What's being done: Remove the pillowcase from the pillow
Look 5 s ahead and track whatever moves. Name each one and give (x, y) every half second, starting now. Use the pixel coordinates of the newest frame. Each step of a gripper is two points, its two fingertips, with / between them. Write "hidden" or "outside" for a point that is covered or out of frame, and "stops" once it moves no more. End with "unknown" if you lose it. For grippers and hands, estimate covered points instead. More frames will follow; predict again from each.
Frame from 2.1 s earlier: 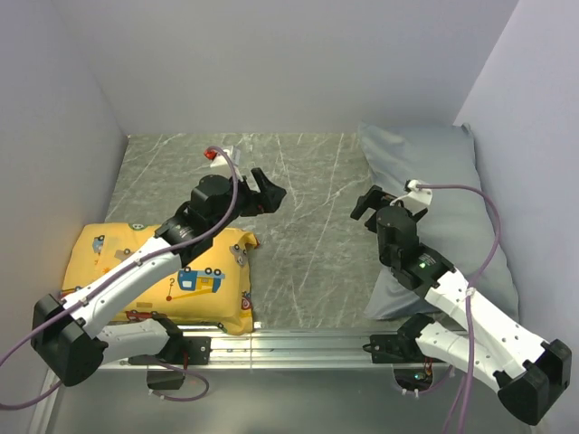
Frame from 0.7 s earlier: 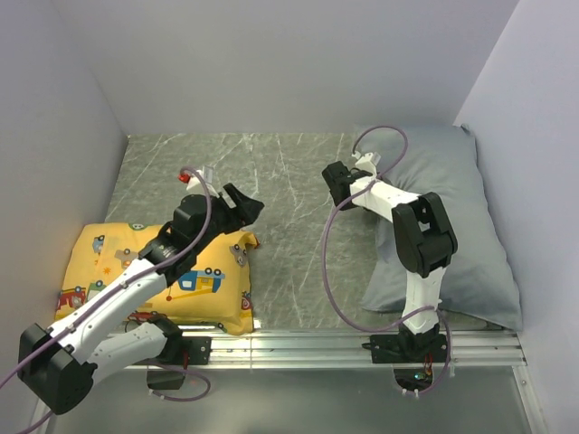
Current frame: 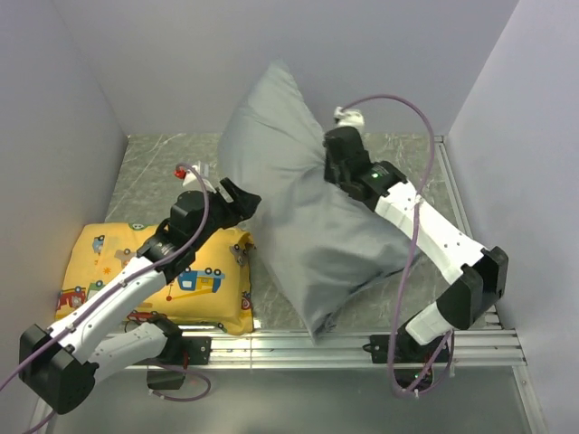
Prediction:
grey pillowcase: (308, 204) (330, 222) (312, 206) (312, 204) (308, 192) (302, 183) stops
robot's left gripper: (240, 205)/(259, 197) (259, 214)/(282, 209) (283, 224)/(307, 228) (313, 236)/(338, 247) (311, 214)/(311, 214) (302, 205)/(302, 205) (300, 203)/(300, 203) (297, 202)/(297, 202) (292, 201)/(292, 201) stops
robot's right gripper: (334, 165)/(334, 165) (354, 182)/(354, 182) (326, 165)/(326, 165) (331, 147)/(352, 154) (361, 175)/(382, 184) (351, 240)/(357, 242) (367, 242)/(368, 243) (369, 238)/(378, 246) (368, 232)/(377, 240) (369, 236)/(369, 236) (381, 211)/(381, 211)

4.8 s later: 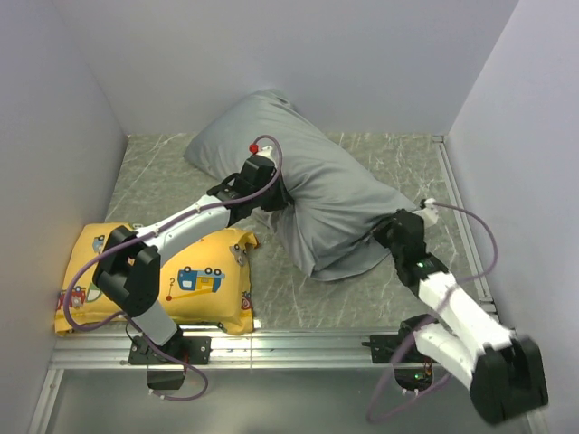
grey pillowcase: (299, 183) (299, 184) (299, 190) (298, 191) (297, 191) (296, 187) (292, 185) (284, 180) (284, 181) (291, 182) (294, 181)
robot's left gripper: (291, 201)/(291, 201) (289, 204)/(300, 204) (321, 196)/(349, 210) (330, 194)/(360, 209) (340, 192)/(342, 193) (334, 170)/(334, 170) (333, 168)/(333, 168) (289, 145)/(289, 145) (322, 129)/(337, 131) (330, 138)/(345, 140) (285, 131)/(307, 129)
robot's right gripper: (375, 221)/(375, 221) (367, 198)/(367, 198) (361, 188)/(361, 188) (352, 187)/(352, 187) (351, 187)/(351, 188) (353, 196)/(367, 201) (345, 201)/(345, 201) (353, 208)/(353, 208) (340, 213)/(340, 213) (348, 216)/(348, 216) (359, 208)/(359, 208)

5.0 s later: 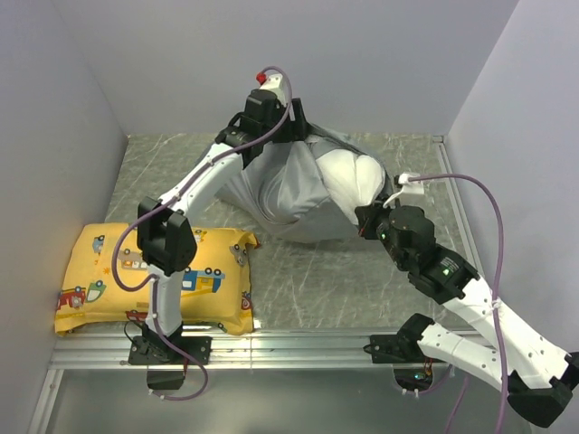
grey pillowcase: (294, 181) (305, 189) (303, 179) (299, 177) (304, 182) (298, 184) (292, 173) (371, 158) (384, 203) (378, 221) (382, 222)
white pillow: (299, 177) (306, 183) (303, 175) (302, 177) (305, 179) (300, 182) (299, 180) (365, 165) (372, 200) (366, 219) (372, 222)
robot's left gripper: (287, 130)/(309, 129) (312, 127)/(345, 135) (309, 177)/(347, 191) (274, 205)/(289, 206) (249, 225)/(257, 224) (294, 246)/(312, 253) (281, 253)/(292, 254) (312, 211)/(327, 210) (334, 232)/(357, 235) (257, 244)/(281, 239) (247, 195)/(273, 186)
robot's right gripper: (358, 208)/(358, 208) (356, 197)/(356, 197) (353, 188)/(353, 188) (358, 193)/(358, 193) (373, 182)/(373, 182) (364, 176)/(364, 176) (362, 174)/(362, 174) (385, 160)/(385, 160) (323, 134)/(323, 134) (287, 185)/(287, 185) (294, 195)/(294, 195)

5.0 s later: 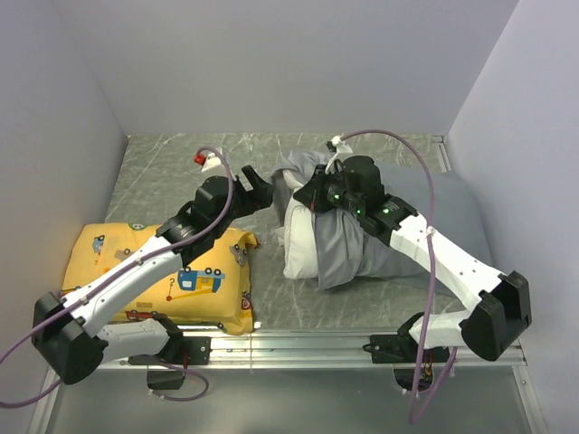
grey pillowcase: (383, 222) (385, 222) (385, 228) (379, 230) (380, 220) (376, 212) (372, 209) stops
white pillow: (373, 222) (375, 223) (375, 228) (369, 232) (370, 218) (365, 208) (361, 204) stops
robot's left gripper: (248, 195)/(273, 187) (259, 182)/(283, 177) (267, 150)/(267, 150) (273, 152)/(273, 152) (275, 172)/(290, 166) (233, 157)/(256, 146) (263, 190)/(281, 188) (267, 191)/(283, 190) (274, 191)/(289, 191) (288, 193)/(299, 192) (288, 193)/(288, 193)
robot's right gripper: (295, 194)/(295, 194) (297, 195)/(297, 195) (293, 205)/(293, 205) (284, 219)/(284, 219) (298, 173)/(298, 173) (290, 168)/(290, 168) (288, 165)/(288, 165) (288, 165)/(288, 165) (287, 164)/(287, 164) (286, 165)/(286, 165) (293, 152)/(312, 153)

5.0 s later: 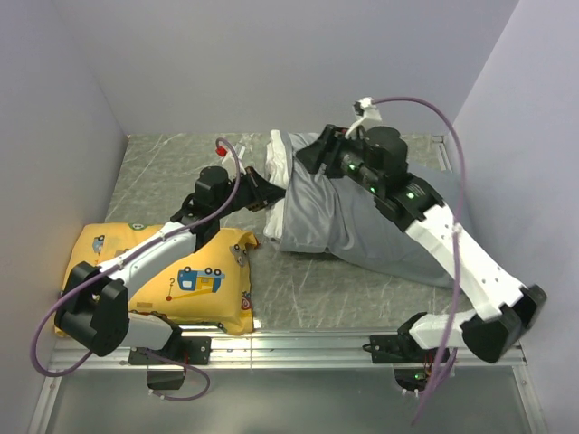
grey pillowcase: (372, 208) (373, 204) (374, 213) (364, 212) (369, 205) (362, 197) (353, 188) (341, 179) (342, 179) (346, 179) (351, 174)
white pillow: (359, 203) (357, 200) (319, 193) (318, 198) (324, 188) (323, 190) (321, 192) (322, 187) (325, 186) (329, 185) (333, 180)
robot's left gripper: (287, 192)/(288, 192) (281, 186)/(281, 186) (230, 181)/(230, 181) (239, 188)/(239, 188) (243, 172)/(243, 172) (243, 168)/(243, 168) (254, 179)/(254, 178) (240, 189)/(257, 175) (226, 181)/(247, 169) (226, 180)/(247, 169) (231, 171)/(252, 158)
robot's right gripper: (297, 152)/(317, 154) (333, 184)/(333, 184) (377, 178)/(377, 178) (336, 188)/(359, 191) (314, 248)/(339, 248) (356, 187)/(356, 187) (350, 138)/(350, 138) (322, 145)/(323, 145) (320, 134)/(338, 139) (332, 103)/(357, 109) (299, 207)/(324, 205)

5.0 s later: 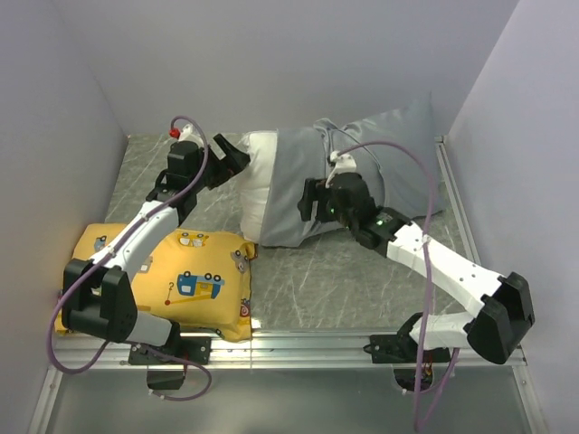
grey pillowcase: (351, 175) (358, 170) (359, 163) (352, 164) (340, 169) (328, 174) (320, 178) (315, 184) (311, 190) (308, 191) (309, 185)
white pillow: (333, 181) (338, 175) (334, 166) (323, 164) (305, 167) (288, 169) (277, 173) (267, 178) (258, 183) (258, 182) (260, 178)
robot's left gripper: (230, 172)/(251, 158) (234, 158)/(255, 145) (234, 179)/(252, 168) (252, 205)/(267, 192) (260, 178)/(260, 178) (198, 165)/(198, 165) (194, 167)/(194, 167) (166, 155)/(166, 155) (159, 160)/(159, 160) (163, 158)/(163, 158) (165, 159)/(165, 159)
robot's right gripper: (299, 203)/(324, 201) (309, 205)/(309, 205) (314, 153)/(314, 153) (311, 150)/(311, 150) (317, 154)/(317, 154) (336, 167)/(349, 172) (344, 185)/(362, 190) (397, 181)/(397, 181) (374, 169)/(393, 178) (292, 232)/(316, 229) (297, 218)/(297, 218)

